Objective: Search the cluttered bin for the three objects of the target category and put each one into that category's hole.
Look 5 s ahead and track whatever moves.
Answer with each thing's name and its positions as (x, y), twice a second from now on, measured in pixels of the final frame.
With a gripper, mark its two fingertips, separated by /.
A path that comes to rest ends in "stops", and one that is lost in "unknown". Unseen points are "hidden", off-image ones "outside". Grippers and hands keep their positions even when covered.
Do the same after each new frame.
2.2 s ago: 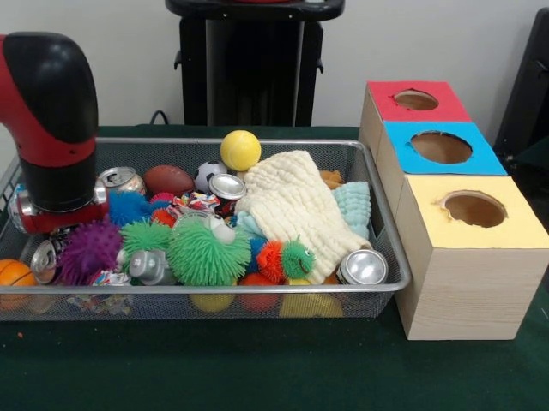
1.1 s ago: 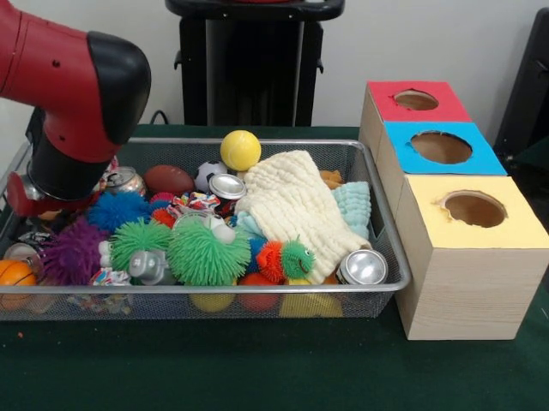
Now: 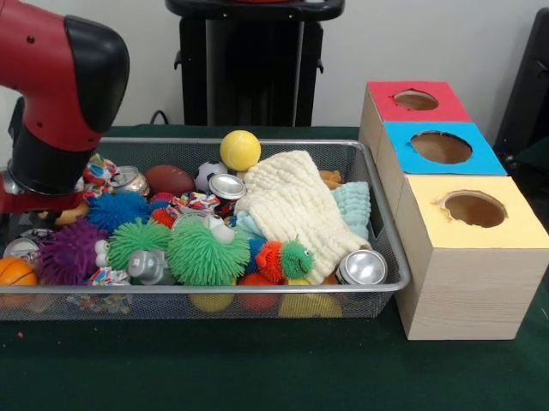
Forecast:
crushed clear plastic bottle: hidden (36, 196) (37, 193) (40, 188) (45, 187) (45, 187) (44, 190) (43, 192) (42, 193) (41, 195) (40, 198)
gripper: (29, 244)/outside (37, 227)/(6, 230) (38, 207)/(7, 210) (45, 191)/(14, 194) (54, 189)/(25, 192) (54, 189)/(25, 192) (52, 193)/(24, 197) (48, 203)/(20, 208) (45, 210)/(17, 214) stops

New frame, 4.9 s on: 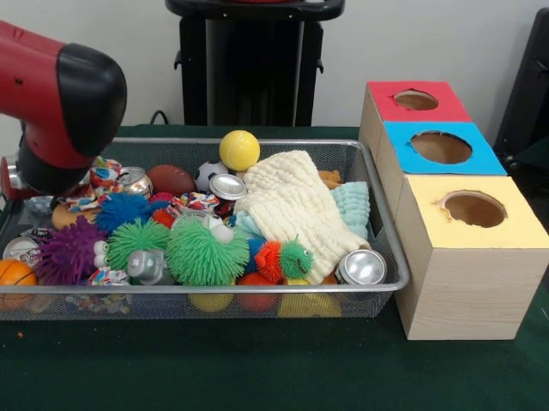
crumpled multicolored wrapper: (95, 184) (93, 188) (90, 188) (85, 185) (84, 185) (88, 183) stops
crushed clear plastic bottle: (40, 198) hidden hidden hidden hidden hidden hidden (42, 190) stops
gripper: (46, 211)/(15, 215) (46, 212)/(15, 215) (47, 212)/(15, 215) (47, 213)/(15, 214) (47, 212)/(15, 214) (17, 212)/(17, 212) (16, 212)/(16, 212) (17, 211)/(17, 211) (31, 176)/(31, 176) (33, 151)/(33, 151) (7, 191)/(7, 191)

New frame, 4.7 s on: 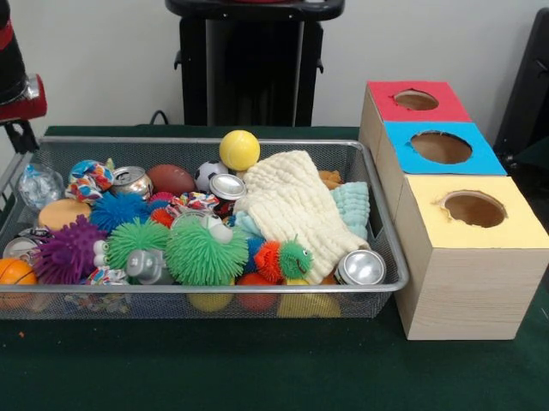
crumpled multicolored wrapper: (89, 182) (89, 182) (91, 181) (93, 179) (93, 179) (93, 179) (94, 178) (96, 178) (90, 178) (67, 177) (36, 171)
tan toy burger: (64, 218) (64, 218) (63, 219) hidden hidden hidden (66, 213) (66, 212) (61, 212) (43, 214) (45, 213)
purple spiky toy with eyes: (70, 252) (70, 252) (65, 257) (63, 255) (63, 255) (61, 255) (59, 254) stops
crushed black and silver can: (26, 249) (26, 249) (21, 241) (19, 235) (18, 237) (18, 237) (19, 236) (19, 235) (18, 237) (15, 241) (15, 241)
blue globe ball: (88, 179) (88, 179) hidden hidden hidden hidden hidden (82, 178) (76, 177) hidden (75, 180)
gripper: (18, 159)/(18, 159) (27, 227)/(27, 227) (71, 257)/(71, 257) (67, 258)/(38, 266) (66, 258)/(38, 267) (60, 251)/(31, 259) (64, 229)/(33, 235) (72, 205)/(41, 211) (115, 191)/(90, 201) (85, 193)/(61, 203) (48, 181)/(22, 188)

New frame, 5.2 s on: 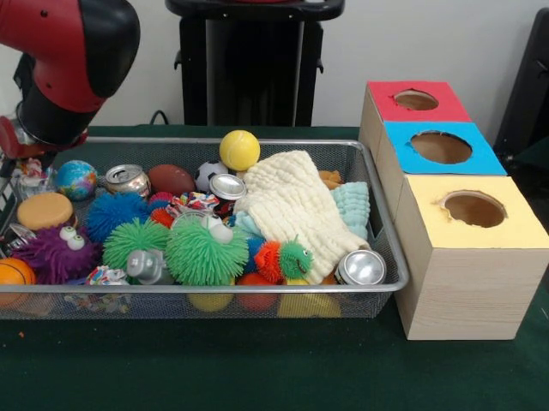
crumpled multicolored wrapper: (26, 162) (26, 161) (25, 162) (25, 165) (24, 166) (25, 166) (25, 166) (27, 163) (35, 161) (62, 163) (108, 159)
crushed clear plastic bottle: (36, 184) (40, 185) (44, 187) (50, 188) stops
tan toy burger: (45, 213) (51, 214) (54, 215) (58, 216) stops
blue globe ball: (76, 180) (84, 180) (86, 180) (93, 178) stops
gripper: (37, 174)/(10, 181) (29, 171)/(2, 177) (26, 174)/outside (21, 181)/outside (18, 182)/outside (18, 181)/outside (19, 180)/outside (14, 174)/(3, 175) (22, 174)/(19, 174) (48, 192)/(44, 192) (85, 174)/(81, 174)

